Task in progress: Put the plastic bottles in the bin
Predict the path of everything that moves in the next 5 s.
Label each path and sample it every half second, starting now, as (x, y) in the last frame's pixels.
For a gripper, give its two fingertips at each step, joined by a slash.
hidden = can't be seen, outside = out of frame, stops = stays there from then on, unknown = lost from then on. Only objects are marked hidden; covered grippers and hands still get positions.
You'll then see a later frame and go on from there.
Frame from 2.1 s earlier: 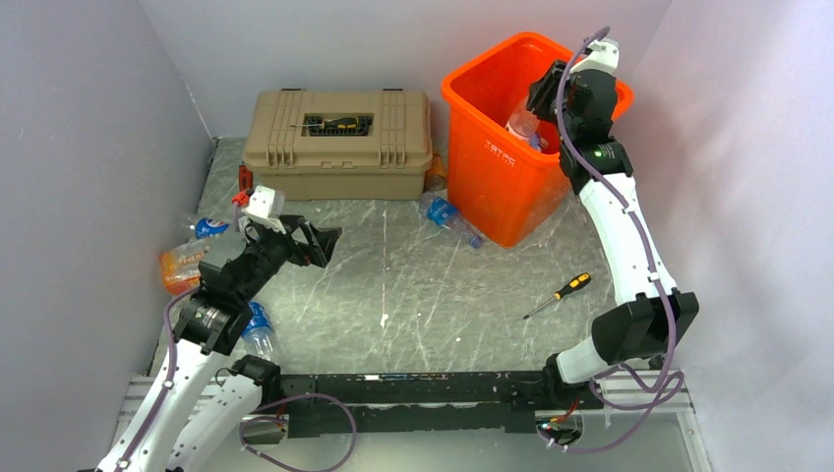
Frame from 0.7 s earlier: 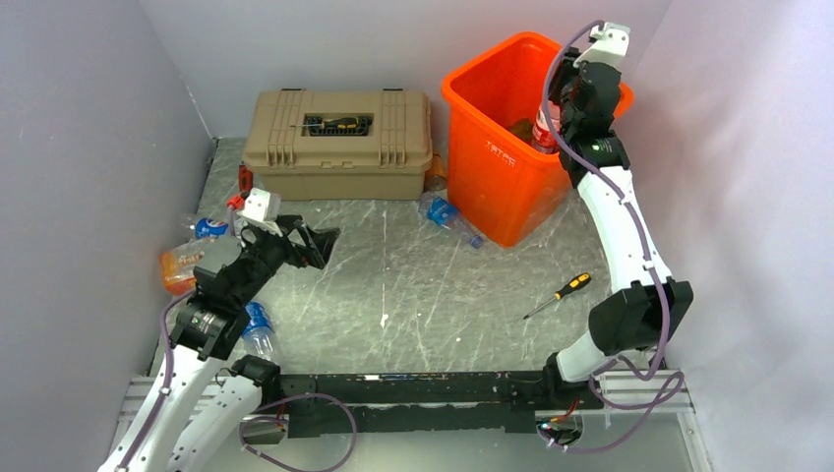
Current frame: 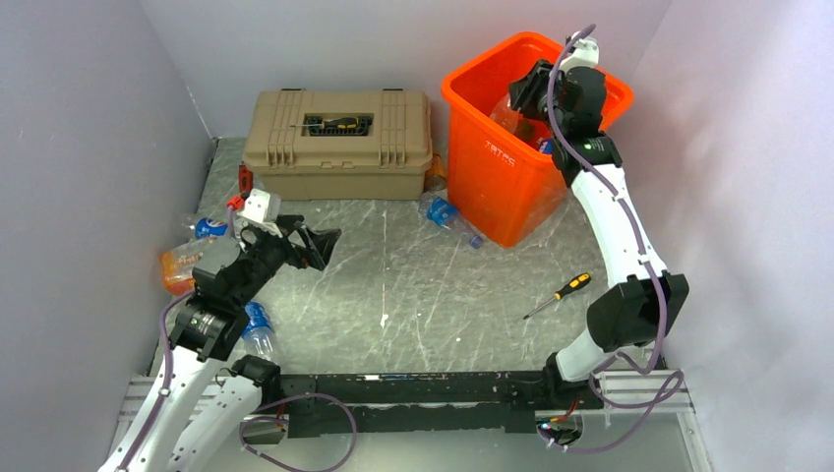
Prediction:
clear bottle with red label: (513, 117) (532, 137) (541, 138) stops
crushed bottle with light blue label: (450, 219) (450, 219) (448, 220) (448, 220) (448, 220) (448, 220) (448, 220) (434, 232) (399, 216) (390, 232) (402, 276)
robot's left gripper: (304, 216)/(339, 229) (305, 215)/(340, 228) (302, 216)/(339, 225) (324, 225)/(354, 222) (404, 252)/(429, 242) (430, 231)/(448, 217) (441, 226)/(453, 214) (441, 223)/(444, 220) (414, 232)/(418, 232) (387, 234)/(390, 240) (402, 284)/(401, 287)
robot's right gripper: (511, 87)/(524, 90) (515, 100)/(554, 114) (513, 103)/(554, 107) (459, 268)/(480, 256) (482, 280)/(504, 278) (484, 286)/(508, 288) (484, 287)/(508, 289) (484, 289)/(508, 291) (482, 289)/(505, 284) (463, 286)/(479, 273) (441, 269)/(458, 262)

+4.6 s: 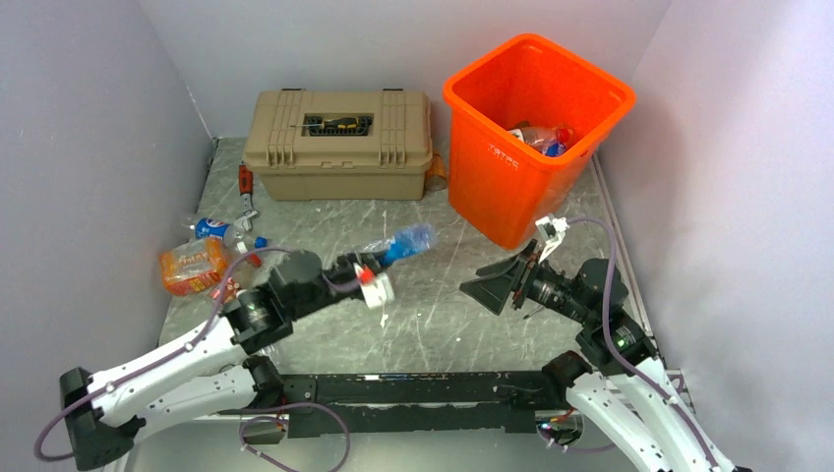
crushed bottle with light blue label: (395, 248) (404, 283) (408, 305) (414, 320) (420, 326) (429, 322) (466, 268) (458, 265) (463, 268) (454, 271) (431, 273)
robot's left gripper: (391, 252)/(393, 258) (405, 290)/(403, 293) (406, 310)/(404, 312) (409, 319)/(407, 321) (421, 331)/(419, 332) (428, 323)/(412, 338) (404, 284)/(424, 335) (427, 244)/(446, 277) (467, 267)/(471, 292) (467, 277)/(468, 282) (431, 272)/(435, 279)
robot's right gripper: (461, 283)/(476, 270) (433, 273)/(450, 266) (421, 310)/(438, 301) (414, 315)/(425, 312) (404, 303)/(410, 299) (404, 304)/(404, 304) (463, 236)/(464, 235) (456, 235)/(456, 234) (463, 238)/(464, 237) (453, 244)/(463, 228) (463, 222)/(488, 193)

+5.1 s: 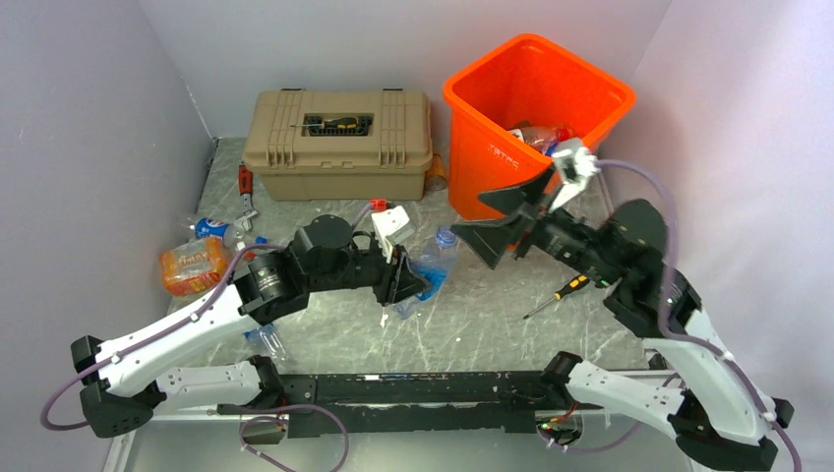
crushed bottle with light blue label: (427, 274) (421, 279) (418, 278) (452, 227) (556, 96) (573, 80) (545, 106) (527, 123) stops
robot's left gripper: (427, 277)/(431, 284) (421, 282)/(425, 290) (418, 277)/(422, 285) (372, 243)/(400, 278) (305, 218)/(349, 241) (281, 224)/(327, 241) (287, 225)/(332, 243) (287, 225)/(333, 243) (278, 228)/(325, 237) (243, 247)/(282, 230) (237, 283)/(273, 266)
robot's right gripper: (450, 222)/(475, 194) (427, 232)/(448, 212) (426, 239)/(436, 229) (472, 192)/(484, 184) (573, 79)/(592, 83) (602, 58)/(616, 67) (553, 77)/(567, 86) (561, 58)/(596, 83) (455, 178)/(486, 167) (419, 285)/(444, 272) (407, 306)/(430, 291)

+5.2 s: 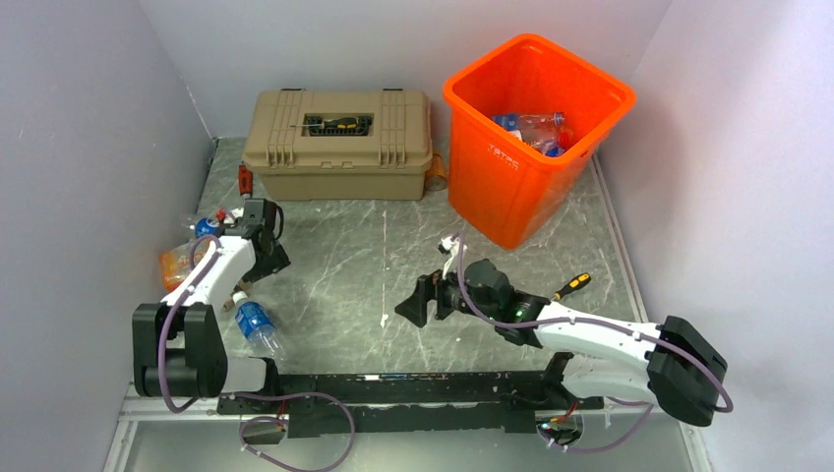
blue-label bottle with white cap: (258, 327) (258, 327) (263, 327) (276, 318) (313, 282) (364, 232) (380, 268) (381, 272) stops
robot's left gripper: (236, 290)/(271, 272) (230, 290)/(264, 268) (241, 331)/(267, 302) (257, 333)/(280, 307) (272, 267)/(295, 255) (355, 219)/(368, 235) (379, 262)/(383, 289) (382, 264)/(386, 293) (381, 262)/(385, 291) (379, 263)/(384, 292) (374, 250)/(385, 296)
robot's right gripper: (396, 308)/(419, 292) (364, 320)/(389, 298) (386, 315)/(414, 294) (401, 312)/(429, 292) (414, 304)/(442, 283) (414, 300)/(440, 275) (425, 286)/(446, 258) (378, 256)/(405, 229) (380, 254)/(394, 242) stops

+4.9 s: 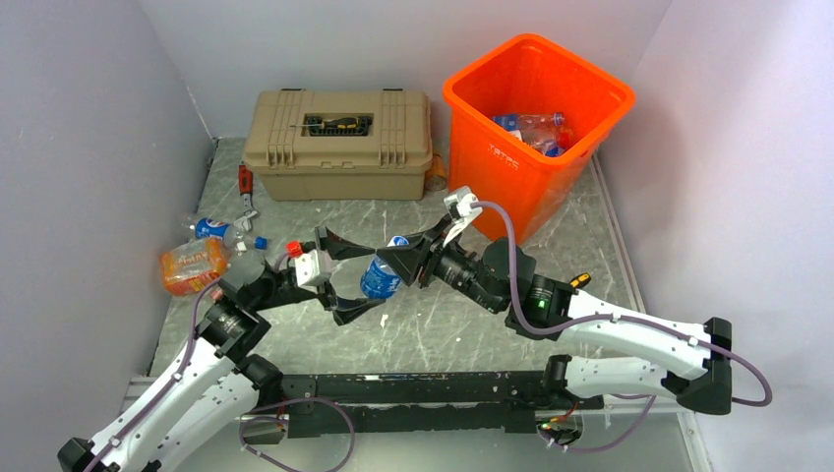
blue-label bottle with white cap: (383, 272) (411, 247) (494, 134) (546, 84) (550, 100) (548, 104) (543, 96) (522, 84) (516, 108) (516, 112) (507, 110)
robot's left gripper: (375, 251)/(385, 297) (360, 239)/(378, 284) (338, 223)/(366, 262) (326, 217)/(360, 248) (324, 216)/(358, 246) (325, 218)/(359, 247) (325, 218)/(359, 247) (328, 219)/(361, 248) (330, 220)/(363, 249) (330, 219)/(363, 248) (290, 214)/(333, 223)
robot's right gripper: (378, 249)/(389, 241) (403, 232)/(415, 223) (508, 109)/(527, 100) (563, 39)/(582, 43) (586, 57)/(601, 64) (574, 76)/(588, 83) (581, 45)/(595, 52) (532, 65)/(544, 70) (514, 80)/(547, 92) (529, 53)/(569, 69) (440, 193)/(473, 180)

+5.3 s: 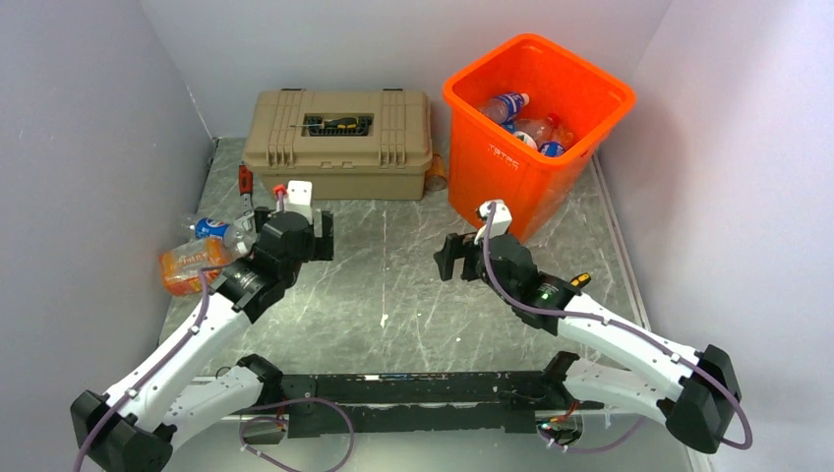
clear bottle with red label: (536, 138) (536, 138) (541, 135) (550, 130) (551, 130) (555, 129) (560, 126) (565, 124) stops
crushed bottle with light blue label: (529, 129) (529, 129) (534, 127) (541, 124) (542, 124) (545, 123) (550, 120) (554, 118) stops
blue-label bottle with white cap: (500, 110) (500, 110) (503, 109) (509, 107) (509, 107) (512, 106) (517, 104) (521, 103) stops
orange bin: (532, 137) (532, 137) (536, 136) (544, 134) (545, 134) (548, 132) (554, 129) (559, 126) stops
robot's left gripper: (283, 230)/(325, 233) (293, 233)/(334, 238) (297, 234)/(337, 240) (301, 234)/(341, 241) (304, 234)/(343, 242) (305, 234)/(344, 242) (306, 234)/(345, 243) stops
robot's right gripper: (436, 253)/(471, 246) (467, 212)/(502, 222) (514, 200)/(545, 220) (542, 193)/(568, 218) (434, 229)/(471, 228) (415, 178)/(451, 172) (446, 169)/(481, 169) (484, 175)/(520, 182) (466, 190)/(500, 197) (448, 192)/(475, 209) (438, 179)/(454, 202)

